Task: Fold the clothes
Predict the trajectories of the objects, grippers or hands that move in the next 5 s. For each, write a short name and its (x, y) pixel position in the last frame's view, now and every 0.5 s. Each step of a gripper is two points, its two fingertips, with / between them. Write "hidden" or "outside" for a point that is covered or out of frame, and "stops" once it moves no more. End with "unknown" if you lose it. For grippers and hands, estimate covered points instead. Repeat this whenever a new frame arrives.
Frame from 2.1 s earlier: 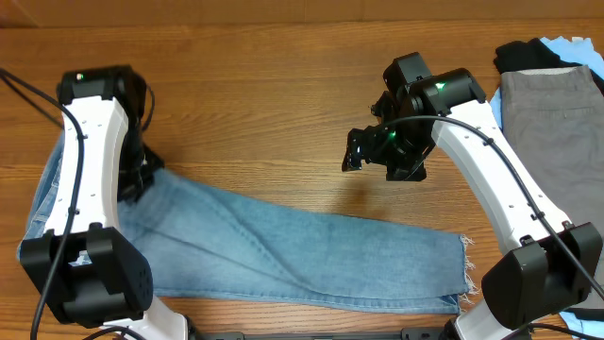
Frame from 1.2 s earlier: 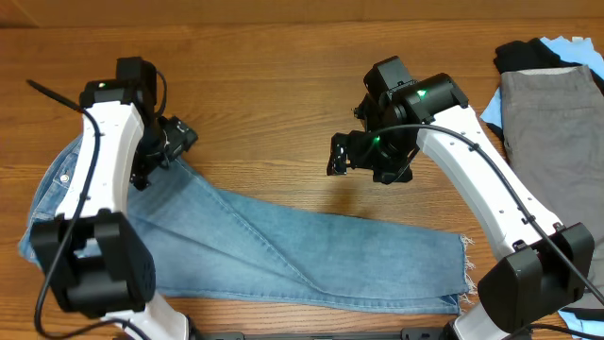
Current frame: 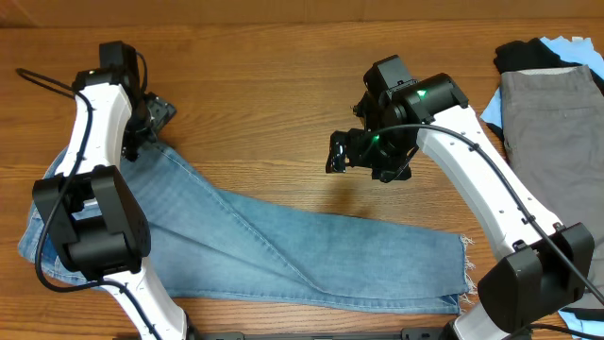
blue denim jeans: (212, 241) (212, 241) (212, 242) (215, 244) (218, 246) (221, 249) stops
robot's left gripper: (137, 153)/(163, 122) (143, 160)/(168, 131) (139, 169)/(165, 143) (145, 166)/(157, 155) (127, 188)/(127, 188) (93, 204)/(95, 202) (69, 264)/(72, 261) (74, 266)/(92, 237) (127, 236)/(127, 236) (176, 234)/(176, 234) (181, 240)/(181, 240)
robot's right gripper: (328, 171)/(373, 176) (324, 169)/(368, 175) (324, 169)/(368, 175) (324, 169)/(367, 175) (322, 169)/(365, 174) (309, 182)/(352, 185) (299, 188)/(345, 191) (311, 197)/(341, 201) (354, 212)/(354, 212) (371, 231)/(371, 231) (370, 242)/(370, 242)

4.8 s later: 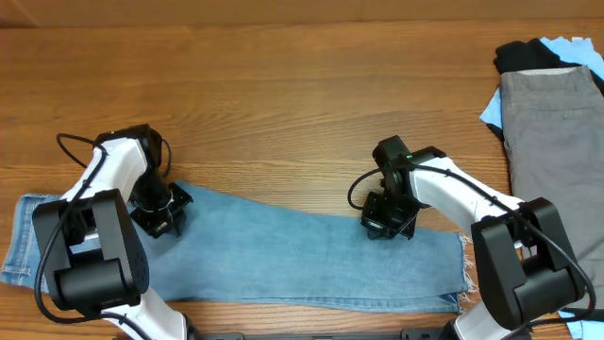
blue denim jeans: (223, 250) (223, 250) (223, 240) (226, 200) (226, 195) stops
robot's left gripper: (179, 236)/(179, 236) (182, 239)/(182, 238) (183, 235)/(183, 234) (186, 176)/(186, 176) (149, 152)/(150, 152) (120, 174)/(130, 165) (105, 186)/(144, 155) (111, 190)/(150, 159) (120, 204)/(158, 174) (131, 181)/(134, 180) (103, 188)/(103, 188)
robot's right gripper: (372, 238)/(372, 238) (368, 239)/(368, 239) (368, 231)/(368, 231) (382, 179)/(382, 179) (410, 155)/(410, 155) (376, 213)/(376, 213) (383, 249)/(383, 249) (380, 249)/(381, 250) (398, 203)/(398, 203) (427, 179)/(427, 179) (409, 231)/(411, 232)

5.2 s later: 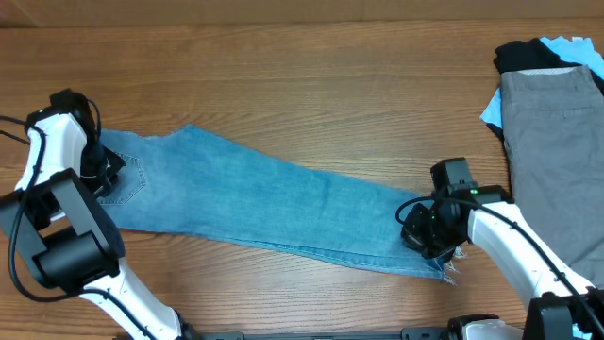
robot's left gripper: (106, 196)/(106, 196) (117, 210)/(117, 210) (134, 221)/(134, 221) (145, 224)/(145, 223) (87, 209)/(120, 166) (90, 216)/(124, 174) (92, 219)/(126, 177) (92, 220)/(127, 178) (102, 231)/(136, 190) stops
robot's right gripper: (405, 243)/(407, 244) (393, 235)/(396, 239) (430, 193)/(433, 198) (463, 147)/(463, 148) (470, 148)/(509, 186) (449, 173)/(486, 202) (436, 190)/(475, 213) (433, 190)/(470, 212) (425, 199)/(459, 218) (437, 212)/(437, 212) (446, 206)/(446, 206)

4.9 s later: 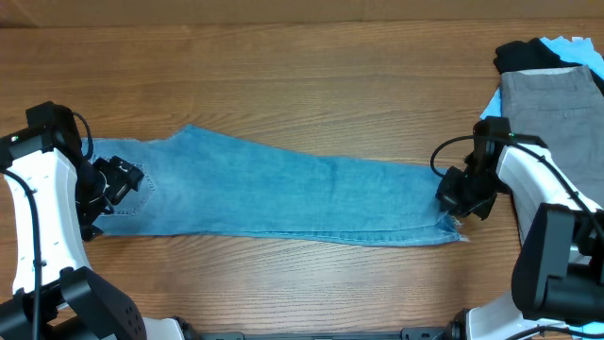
blue denim jeans: (233, 189) (227, 188) (206, 187) (200, 187) stops
robot's right gripper: (444, 211)/(444, 211) (415, 192)/(415, 193) (343, 175)/(343, 175) (301, 187)/(301, 187) (276, 190)/(276, 191) (259, 180)/(271, 183) (298, 178)/(310, 181) (336, 193)/(340, 194) (346, 207)/(354, 210) (346, 183)/(390, 194) (336, 196)/(376, 205)

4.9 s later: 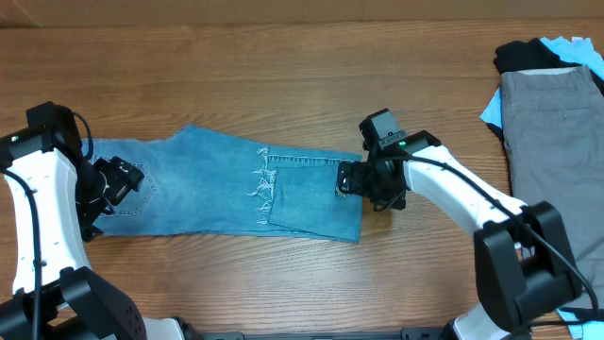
blue denim jeans: (197, 186) (197, 186) (197, 186) (194, 185) (179, 180) (166, 177) (160, 178) stops
robot's left gripper: (103, 232)/(137, 191) (103, 232)/(137, 191) (103, 232)/(137, 191) (103, 232)/(137, 191) (103, 231)/(137, 191) (103, 233)/(138, 193) (103, 232)/(138, 193) (103, 233)/(138, 194) (168, 192)/(204, 164) (184, 200)/(217, 176) (199, 183)/(199, 183)
robot's right gripper: (337, 193)/(377, 202) (339, 197)/(365, 203) (340, 200)/(359, 205) (350, 196)/(350, 196) (295, 169)/(295, 169) (246, 154)/(246, 154) (194, 177)/(199, 177) (195, 175)/(230, 176) (313, 122)/(359, 131) (354, 137)/(404, 144) (355, 146)/(404, 152)

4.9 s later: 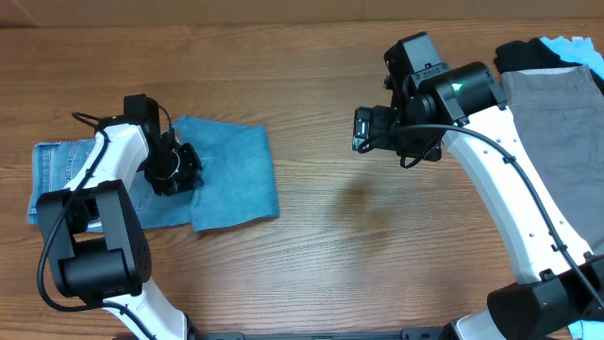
blue denim jeans: (160, 177) (153, 176) (154, 176) (154, 176) (154, 176) (154, 176) (155, 175) (162, 172) (150, 155) (124, 132) (138, 135)
robot's left gripper: (198, 184)/(201, 182) (181, 156)/(181, 156) (154, 168)/(194, 147) (74, 148)/(111, 118) (17, 192)/(56, 160) (12, 218)/(50, 189) (27, 213)/(62, 188) (62, 193)/(63, 193) (47, 148)/(48, 147) (98, 85)/(99, 84) (160, 106)/(162, 105)
robot's right gripper: (355, 144)/(405, 150) (355, 151)/(404, 157) (356, 153)/(405, 159) (354, 151)/(403, 156) (355, 174)/(402, 177) (355, 178)/(402, 181) (354, 179)/(400, 182) (353, 178)/(400, 182) (343, 157)/(388, 160) (316, 184)/(355, 185) (317, 190)/(357, 192)

